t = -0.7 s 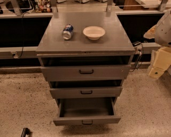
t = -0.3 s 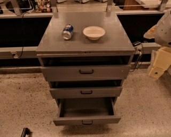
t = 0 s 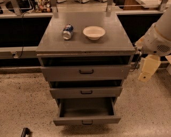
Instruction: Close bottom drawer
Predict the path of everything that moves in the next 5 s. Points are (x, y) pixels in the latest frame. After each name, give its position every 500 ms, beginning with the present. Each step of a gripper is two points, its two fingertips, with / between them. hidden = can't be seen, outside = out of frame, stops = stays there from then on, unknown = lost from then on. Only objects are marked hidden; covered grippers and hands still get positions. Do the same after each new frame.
white robot gripper with yellow fingers: (135, 44)/(142, 81) (129, 55)/(134, 91) (124, 68)/(128, 103) (119, 83)/(121, 115) (116, 89)/(117, 119) (111, 95)/(114, 124) (105, 108)/(109, 136) (103, 107)/(105, 134) (102, 108)/(101, 134) (101, 112)/(100, 136) (101, 118)/(101, 135)

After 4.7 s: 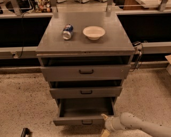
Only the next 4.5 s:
grey drawer with black handle: (87, 112) (87, 112) (87, 112) (87, 112) (87, 112) (87, 112) (86, 110) (86, 106) (86, 103) (86, 101)
white robot gripper with yellow fingers: (101, 115)/(101, 136) (101, 119)/(100, 134) (100, 124)/(100, 130) (100, 127)/(100, 128) (99, 127)/(99, 128) (99, 124)/(99, 126) (99, 120)/(99, 121) (99, 114)/(99, 115) (100, 108)/(100, 109) (100, 104)/(100, 106)

